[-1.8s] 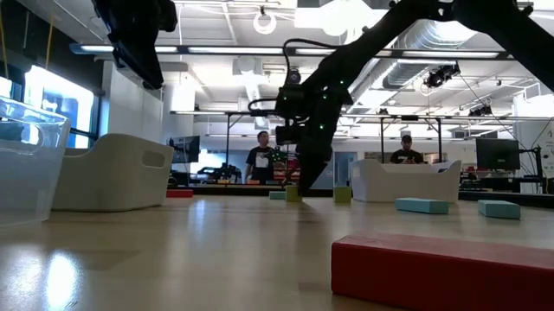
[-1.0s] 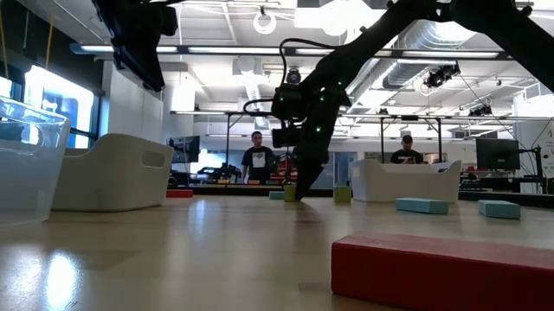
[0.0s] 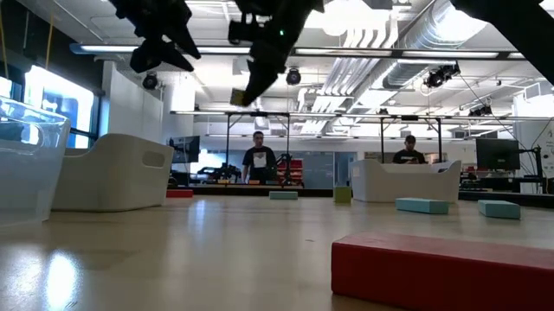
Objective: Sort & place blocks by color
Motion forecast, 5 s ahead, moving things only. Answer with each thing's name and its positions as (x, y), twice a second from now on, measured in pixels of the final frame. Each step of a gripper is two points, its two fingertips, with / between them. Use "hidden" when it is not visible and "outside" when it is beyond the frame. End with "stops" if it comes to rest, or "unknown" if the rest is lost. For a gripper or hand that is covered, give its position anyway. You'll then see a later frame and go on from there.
yellow-green cube: (239, 98) (236, 82) (234, 66) (231, 55) (228, 51) (226, 47) (209, 52) (156, 42) (46, 37) hidden hidden
robot's left gripper: (192, 70)/(198, 60) (212, 52)/(217, 40) (214, 54)/(222, 38) (222, 62)/(233, 42) (225, 58)/(235, 37) (227, 54)/(232, 43) (214, 60)/(219, 50) (159, 57)/(162, 45) (43, 51)/(37, 33) outside outside
robot's right gripper: (245, 105)/(245, 105) (238, 66)/(238, 65) (238, 63)/(239, 62) (237, 62)/(238, 60) (229, 55)/(231, 53) (230, 55)/(232, 53) (250, 66)/(252, 60) (280, 78)/(283, 76) (282, 78)/(286, 81) (287, 78)/(290, 81) (289, 79)/(292, 82)

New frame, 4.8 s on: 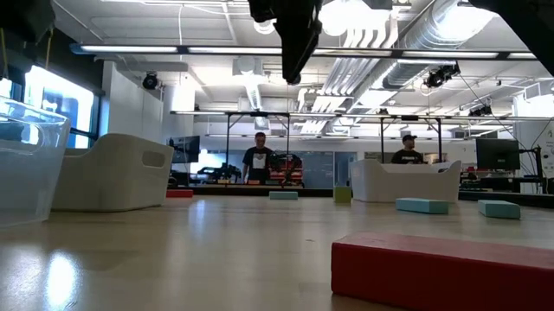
robot's left gripper: outside outside outside (80, 45)/(67, 16) (140, 61)/(137, 46) (149, 71)/(148, 61) (153, 75)/(151, 68) (161, 78)/(161, 73) (163, 78)/(163, 74) stops
robot's right gripper: (288, 78)/(291, 81) (302, 81)/(304, 83) (302, 80)/(305, 84) (324, 112)/(326, 112) (344, 131)/(346, 130) (340, 135)/(344, 130) (409, 143)/(413, 135) (420, 146)/(437, 146) (410, 167)/(434, 171) (422, 200)/(446, 200) (426, 215)/(439, 214)

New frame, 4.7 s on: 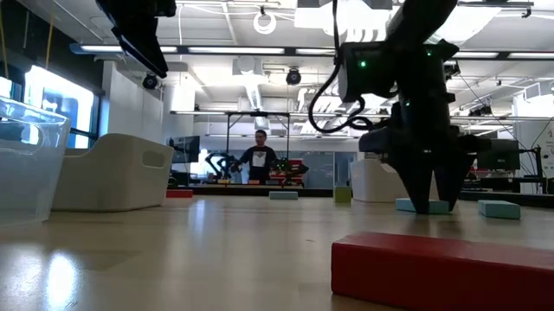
light blue block: (422, 206) (420, 206) (365, 167) (296, 100) (283, 77) (274, 59) (281, 64) (284, 66) (279, 62) (278, 62) (245, 71)
robot's left gripper: (165, 77)/(166, 72) (164, 77)/(166, 72) (165, 78)/(171, 68) (172, 72)/(182, 58) (187, 59)/(199, 39) (206, 40)/(218, 16) (234, 45)/(247, 19) (252, 60)/(267, 35) (269, 69)/(283, 44) (273, 67)/(280, 54) (274, 65)/(277, 60)
robot's right gripper: (424, 213)/(447, 211) (428, 215)/(439, 214) (362, 172)/(371, 175) (300, 106)/(307, 110) (282, 75)/(287, 78) (279, 67)/(283, 70) (291, 75)/(294, 77) (293, 76)/(296, 78) (284, 71)/(287, 73) stops

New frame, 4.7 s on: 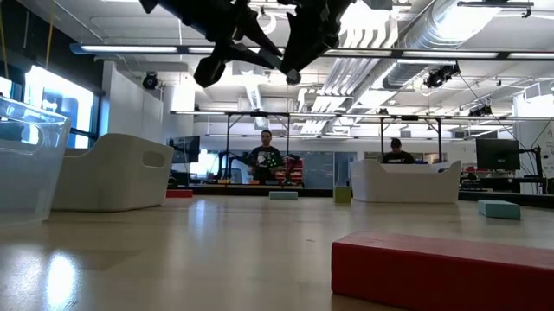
light blue block: (279, 62) (222, 77) (166, 92) (109, 106) (82, 137) hidden hidden hidden hidden hidden hidden
robot's left gripper: (274, 65)/(278, 59) (273, 66)/(276, 61) (211, 80)/(213, 77) (109, 107)/(108, 105) (81, 137)/(78, 136) (87, 140)/(80, 139) (95, 133)/(92, 130) (131, 93)/(135, 85) (138, 89)/(143, 81) stops
robot's right gripper: (284, 71)/(288, 74) (283, 70)/(289, 75) (283, 75)/(296, 82) (287, 90)/(305, 97) (296, 104)/(316, 112) (306, 129)/(324, 135) (316, 137)/(318, 141) (336, 168)/(331, 170) (341, 185)/(335, 183) (341, 196)/(334, 194) (344, 198)/(342, 197)

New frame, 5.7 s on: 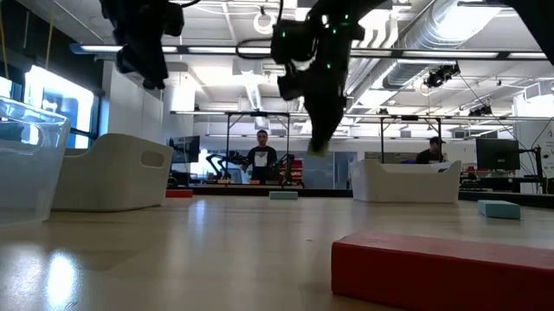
yellow-green cube: (319, 147) (282, 94) (276, 37) hidden hidden hidden hidden hidden hidden hidden (173, 22)
robot's left gripper: (161, 88)/(164, 79) (203, 66)/(206, 54) (227, 20)/outside (238, 15)/outside outside outside outside outside outside (223, 18)/(225, 3) (123, 31)/(123, 15)
robot's right gripper: (318, 152)/(319, 153) (278, 96)/(282, 100) (271, 37)/(275, 42) outside outside outside outside outside outside outside outside/(288, 14)

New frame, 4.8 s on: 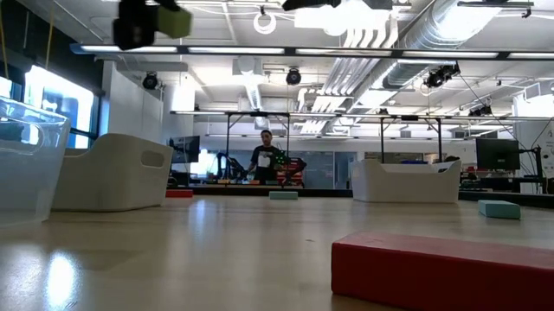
red block: (459, 275) (459, 275) (459, 275) (459, 275) (459, 275) (459, 275) (459, 275) (459, 275) (459, 275) (460, 274) (466, 264)
robot's left gripper: (175, 31)/(177, 16) (34, 22)/outside outside outside outside outside outside outside (176, 17)/outside stops
robot's right gripper: outside/(283, 8) outside/(289, 15) outside/(299, 17) outside/(323, 28) outside/(345, 3) outside outside/(411, 34) outside/(418, 82) (457, 151)/(476, 202) (540, 304)/(529, 293) (508, 302)/(507, 289)

